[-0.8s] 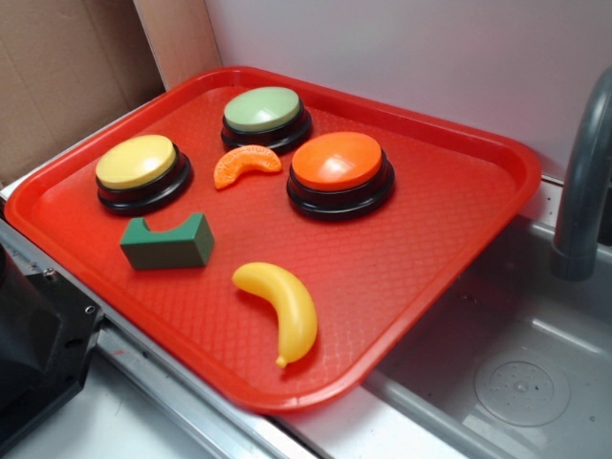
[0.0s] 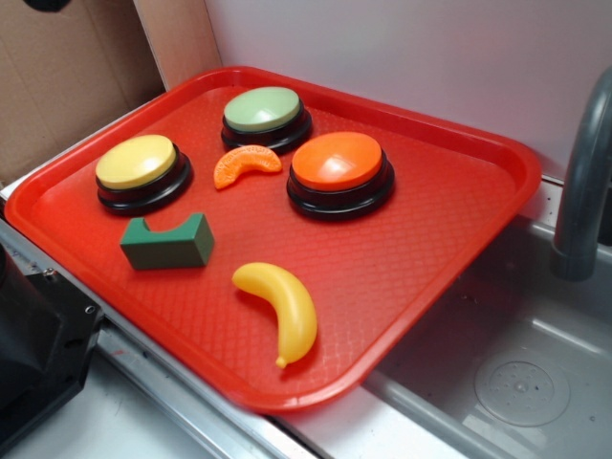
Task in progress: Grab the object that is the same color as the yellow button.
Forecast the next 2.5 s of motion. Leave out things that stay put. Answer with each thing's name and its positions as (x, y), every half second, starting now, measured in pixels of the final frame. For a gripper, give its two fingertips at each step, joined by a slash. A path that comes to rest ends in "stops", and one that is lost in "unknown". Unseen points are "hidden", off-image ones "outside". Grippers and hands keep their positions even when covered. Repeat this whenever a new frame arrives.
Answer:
yellow toy banana: (286, 305) (286, 305) (286, 305) (293, 304) (304, 302) (314, 300)
robot's right gripper: outside outside/(135, 49) (277, 128)/(205, 184) (325, 249)/(246, 295) (333, 295)/(261, 340) (329, 298)/(288, 330)

